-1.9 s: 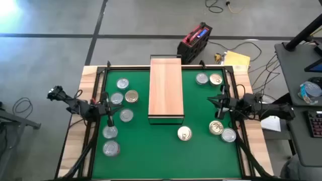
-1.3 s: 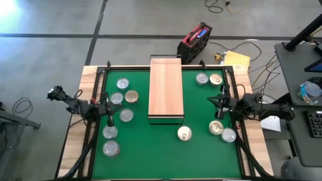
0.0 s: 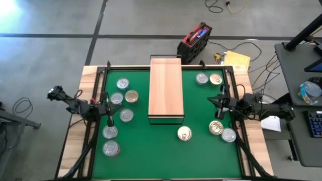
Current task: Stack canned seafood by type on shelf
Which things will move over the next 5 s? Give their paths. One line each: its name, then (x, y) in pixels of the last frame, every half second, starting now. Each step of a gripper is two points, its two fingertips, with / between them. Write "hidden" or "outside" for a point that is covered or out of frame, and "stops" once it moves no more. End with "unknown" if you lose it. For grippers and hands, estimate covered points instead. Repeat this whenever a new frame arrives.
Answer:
robot's left gripper: (124, 107)/(124, 107) (124, 107)/(124, 107) (124, 107)/(124, 107) (124, 107)/(124, 107) (123, 106)/(123, 106) (118, 100)/(118, 100) (120, 102)/(120, 102) (121, 106)/(121, 106) (125, 110)/(125, 110) (131, 114)/(131, 114) (142, 119)/(142, 119)
robot's right gripper: (204, 100)/(204, 100) (204, 100)/(204, 100) (204, 100)/(204, 100) (204, 100)/(204, 100) (204, 100)/(204, 100) (203, 96)/(203, 95) (199, 99)/(199, 99) (199, 112)/(199, 112) (200, 128)/(200, 128) (194, 132)/(194, 132) (189, 135)/(189, 135)

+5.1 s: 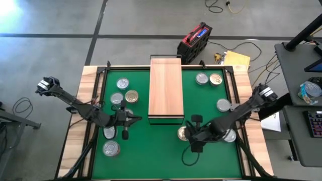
gold-lidded can: (185, 133) (185, 133) (185, 133) (185, 133) (185, 135) (186, 138) stops
robot's right gripper: (188, 134)/(188, 134) (190, 132)/(191, 131) (189, 127)/(189, 127) (186, 128)/(186, 128) (188, 133)/(188, 132) (189, 140)/(189, 139) (191, 137)/(191, 137) (194, 135)/(194, 134) (195, 130)/(195, 129) (190, 136)/(191, 132) (189, 137)/(191, 130)

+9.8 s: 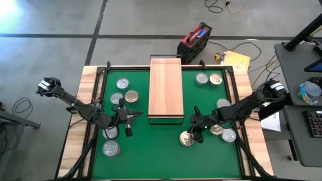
robot's right gripper: (189, 132)/(189, 132) (186, 132)/(186, 132) (186, 131)/(186, 131) (187, 133)/(187, 133) (188, 127)/(188, 126) (192, 128)/(194, 125) (187, 132)/(190, 123) (187, 134)/(190, 123) (186, 137)/(188, 125) (184, 142)/(185, 129) (183, 142)/(184, 129)

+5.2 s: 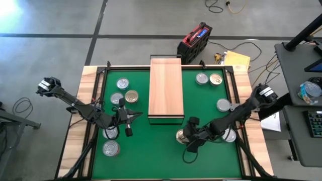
robot's right gripper: (182, 142)/(184, 129) (184, 146)/(184, 132) (183, 145)/(184, 131) (183, 145)/(183, 131) (181, 143)/(182, 129) (182, 143)/(183, 129) (183, 144)/(184, 130) (185, 148)/(185, 134) (186, 145)/(186, 131) (184, 145)/(185, 132) (184, 148)/(184, 134)

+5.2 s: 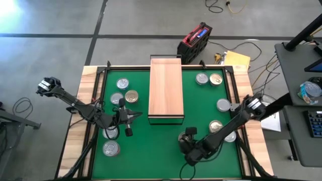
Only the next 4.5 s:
gold-lidded can: (186, 139) (186, 139) (186, 138) (186, 136) (186, 135) (186, 134) (188, 132) stops
robot's right gripper: (184, 150)/(183, 136) (185, 149)/(185, 135) (186, 146)/(186, 132) (186, 144)/(188, 131) (186, 143)/(187, 130) (187, 141)/(188, 131) (188, 139)/(188, 136) (188, 138)/(188, 138) (190, 137)/(190, 137) (191, 137)/(191, 137)

